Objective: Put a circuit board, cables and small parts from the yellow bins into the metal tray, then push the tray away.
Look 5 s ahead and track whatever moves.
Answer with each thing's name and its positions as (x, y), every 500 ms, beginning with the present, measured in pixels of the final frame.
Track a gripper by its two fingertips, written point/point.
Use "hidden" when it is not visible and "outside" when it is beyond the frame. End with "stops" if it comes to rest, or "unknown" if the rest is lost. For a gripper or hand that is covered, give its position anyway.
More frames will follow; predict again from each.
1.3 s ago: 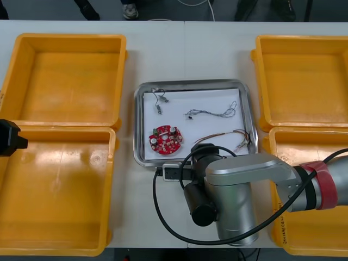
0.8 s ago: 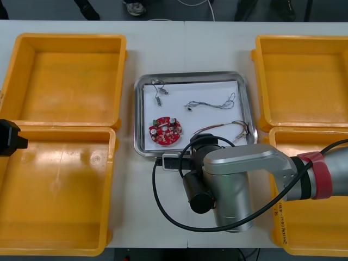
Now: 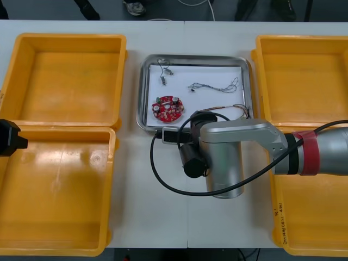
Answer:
metal tray: (196, 94) (192, 86) (190, 81) (190, 75) (189, 70) (188, 66) (186, 61) stops
red circuit board: (167, 109) (164, 101) (162, 96) (162, 89) (162, 84) (160, 79) (158, 74) stops
thin grey cable: (215, 87) (212, 81) (209, 76) (209, 70) (209, 66) (207, 62) (206, 58) stops
multicoloured cable: (228, 111) (223, 104) (220, 99) (219, 93) (218, 88) (216, 84) (214, 80) stops
small wired grey parts: (165, 71) (162, 64) (160, 60) (161, 54) (161, 49) (160, 44) (159, 40) stops
robot's right gripper: (197, 130)/(197, 127) (192, 122)/(192, 119) (189, 118)/(190, 114) (190, 110)/(190, 107) (189, 104)/(189, 100) (185, 97)/(185, 94) (183, 95)/(183, 91) (180, 93)/(181, 90) (180, 99)/(182, 84) (178, 101)/(181, 85) (176, 111)/(180, 94)

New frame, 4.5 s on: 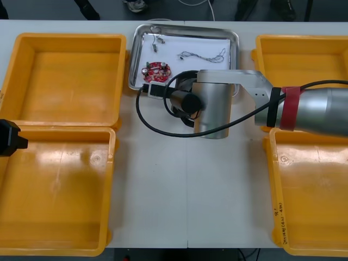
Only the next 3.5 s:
robot's right gripper: (178, 101)/(181, 85) (176, 111)/(180, 94) (196, 117)/(204, 99) (259, 116)/(275, 101) (329, 109)/outside (343, 123)/outside (341, 136)/outside (338, 141)/outside

